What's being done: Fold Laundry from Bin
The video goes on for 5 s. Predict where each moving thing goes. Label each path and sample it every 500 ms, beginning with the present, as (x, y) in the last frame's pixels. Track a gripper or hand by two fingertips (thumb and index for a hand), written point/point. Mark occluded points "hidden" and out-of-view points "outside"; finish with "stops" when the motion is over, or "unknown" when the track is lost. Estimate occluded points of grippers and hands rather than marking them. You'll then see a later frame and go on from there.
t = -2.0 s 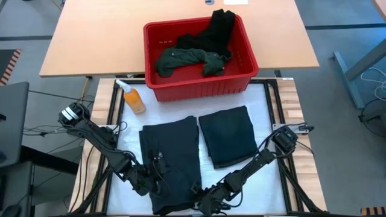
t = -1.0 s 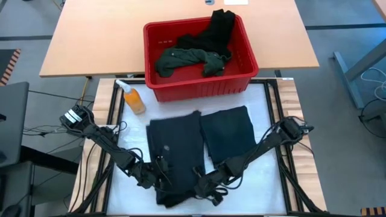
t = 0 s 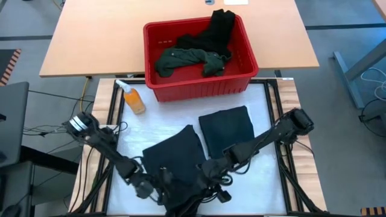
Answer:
dark navy drawstring shorts: (177, 168) (174, 158) (169, 142) (172, 149) (176, 162) (178, 167) (180, 170) (182, 173) (179, 172) (179, 170) (179, 169)
robot's left gripper: (181, 182)/(181, 185) (157, 162)/(158, 165) (155, 157)/(156, 160) (156, 137)/(158, 139) (179, 161)/(180, 164) (186, 178)/(187, 181) (188, 197)/(187, 200) (194, 202)/(193, 205) (177, 172)/(178, 176) (169, 162)/(170, 166) (170, 148)/(173, 151)
robot's right gripper: (201, 198)/(201, 197) (183, 161)/(183, 160) (178, 150)/(177, 150) (192, 179)/(191, 178) (195, 188)/(194, 187) (194, 181)/(194, 180) (192, 175)/(191, 174) (199, 177)/(199, 176) (201, 180)/(200, 179) stops

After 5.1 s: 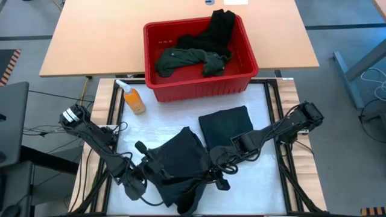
dark navy drawstring shorts: (179, 169) (178, 168) (176, 159) (176, 155) (176, 155) (176, 155) (176, 155) (176, 155) (174, 152) (171, 145) (169, 142)
robot's left gripper: (169, 145)/(171, 147) (160, 134)/(163, 137) (156, 129)/(158, 132) (156, 129)/(158, 132) (159, 135)/(161, 138) (161, 133)/(163, 137) (163, 137)/(166, 146) (160, 144)/(164, 152) (165, 152)/(165, 152) (160, 130)/(160, 130) (154, 126)/(154, 128)
robot's right gripper: (202, 181)/(201, 180) (197, 173)/(196, 172) (181, 142)/(181, 141) (181, 133)/(183, 128) (196, 119)/(199, 112) (210, 151)/(211, 143) (222, 175)/(223, 166) (221, 178)/(222, 169) (221, 178)/(222, 169) (219, 173)/(220, 165) (219, 174)/(220, 165)

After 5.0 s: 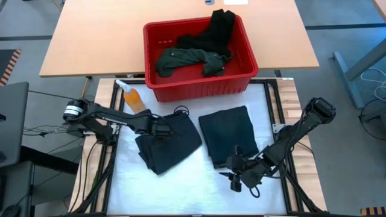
dark navy drawstring shorts: (169, 142) (167, 141) (167, 141) (167, 141) (167, 141) (168, 142) (169, 142) (171, 142) (174, 144) (179, 153) (193, 171)
robot's left gripper: (154, 126)/(154, 128) (151, 125)/(153, 130) (153, 159)/(157, 163) (144, 156)/(151, 160) (148, 155)/(156, 161) (151, 157)/(159, 163) (156, 158)/(161, 162) (168, 163)/(172, 167) (170, 155)/(170, 155) (181, 169)/(181, 169) (214, 207)/(214, 209)
robot's right gripper: (219, 174)/(220, 165) (213, 171)/(213, 162) (212, 170)/(212, 160) (213, 173)/(213, 163) (212, 172)/(213, 162) (212, 171)/(213, 162) (212, 171)/(212, 162) (212, 172)/(213, 163) (213, 173)/(213, 164) (203, 180)/(204, 171) (214, 182)/(214, 173)

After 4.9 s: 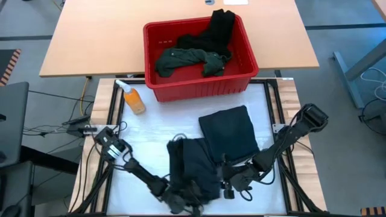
dark navy drawstring shorts: (193, 171) (195, 175) (196, 175) (196, 175) (196, 175) (196, 175) (196, 175) (196, 175) (196, 179) (200, 176) (212, 145)
robot's left gripper: (211, 200)/(211, 201) (213, 208)/(212, 214) (187, 184)/(189, 190) (155, 145)/(158, 151) (160, 150)/(160, 153) (163, 163)/(167, 169) (172, 173)/(178, 177) (180, 172)/(186, 177) (188, 176)/(192, 180) (198, 182)/(198, 183) (213, 148)/(213, 148)
robot's right gripper: (211, 184)/(210, 175) (220, 178)/(223, 171) (217, 178)/(223, 171) (217, 178)/(223, 170) (221, 182)/(227, 174) (220, 176)/(227, 169) (219, 177)/(224, 172) (214, 181)/(218, 176) (206, 188)/(209, 184) (200, 190)/(200, 189) (217, 153)/(217, 152)

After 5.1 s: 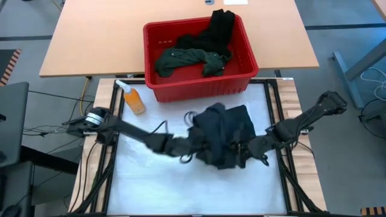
dark navy drawstring shorts: (216, 134) (225, 134) (232, 134) stops
robot's left gripper: (218, 141)/(218, 142) (237, 135)/(237, 136) (228, 139)/(231, 143) (212, 136)/(215, 142) (221, 114)/(224, 119) (215, 126)/(217, 131) (213, 116)/(216, 121) (225, 134)/(226, 140) (222, 142)/(223, 148) (221, 138)/(222, 144) (224, 131)/(225, 137)
robot's right gripper: (222, 146)/(223, 145) (246, 131)/(247, 130) (250, 136)/(254, 129) (243, 132)/(247, 124) (231, 133)/(231, 133) (223, 156)/(223, 156) (242, 146)/(242, 146) (240, 137)/(240, 137) (225, 117)/(225, 117) (233, 113)/(233, 113) (235, 103)/(235, 103)

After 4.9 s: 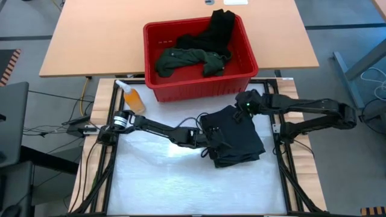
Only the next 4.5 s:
black garment: (211, 36) (211, 36) (211, 36) (211, 36) (211, 36) (208, 22) (239, 63) (259, 111) (209, 132) (195, 183)
human hand: outside outside outside (218, 162)/(226, 151) (219, 160)/(223, 149) (245, 189)/(248, 175) outside outside outside outside
robot's left gripper: (222, 134)/(223, 139) (200, 106)/(201, 113) (166, 99)/(169, 105) (168, 113)/(169, 119) (170, 111)/(172, 117) (174, 113)/(176, 118) (190, 127)/(191, 133) (183, 150)/(183, 156) (175, 163)/(175, 170) (169, 161)/(170, 167)
robot's right gripper: (235, 105)/(235, 105) (232, 75)/(233, 74) (205, 45)/(209, 41) (208, 37)/(217, 34) (202, 46)/(207, 43) (212, 3)/(213, 2) (270, 4)/(270, 2) (256, 81)/(256, 80) (218, 128)/(218, 127) (207, 160)/(207, 159)

